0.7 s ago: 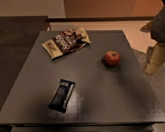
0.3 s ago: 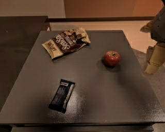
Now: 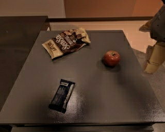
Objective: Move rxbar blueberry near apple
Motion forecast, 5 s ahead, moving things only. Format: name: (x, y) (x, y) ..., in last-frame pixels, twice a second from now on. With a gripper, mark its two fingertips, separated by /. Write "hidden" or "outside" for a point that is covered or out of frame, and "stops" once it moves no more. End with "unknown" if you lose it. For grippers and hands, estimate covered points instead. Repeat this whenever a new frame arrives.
dark blue snack bar: (62, 96) (62, 96) (62, 96) (62, 96) (62, 96) (62, 96) (62, 96) (62, 96) (62, 96) (61, 95) (59, 90)
robot gripper with tan fingers: (139, 30)/(146, 75) (125, 32)/(137, 78) (108, 36)/(126, 82) (86, 42)/(112, 85) (70, 48)/(100, 88) (62, 58)/(95, 93) (54, 68)/(90, 98) (51, 76)/(87, 102) (49, 84)/(81, 104) (54, 91)/(69, 100) (55, 86)/(65, 92)

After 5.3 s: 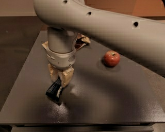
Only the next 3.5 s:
dark blue snack bar: (58, 85) (59, 70) (63, 54) (74, 47) (86, 47) (90, 51) (91, 53) (91, 53)
robot gripper with tan fingers: (54, 81)/(63, 87) (55, 67)/(63, 72) (60, 51)/(68, 56) (71, 43)/(76, 48) (82, 40)/(84, 44) (88, 40)/(90, 44) (94, 40)/(95, 43) (94, 40)/(96, 43)

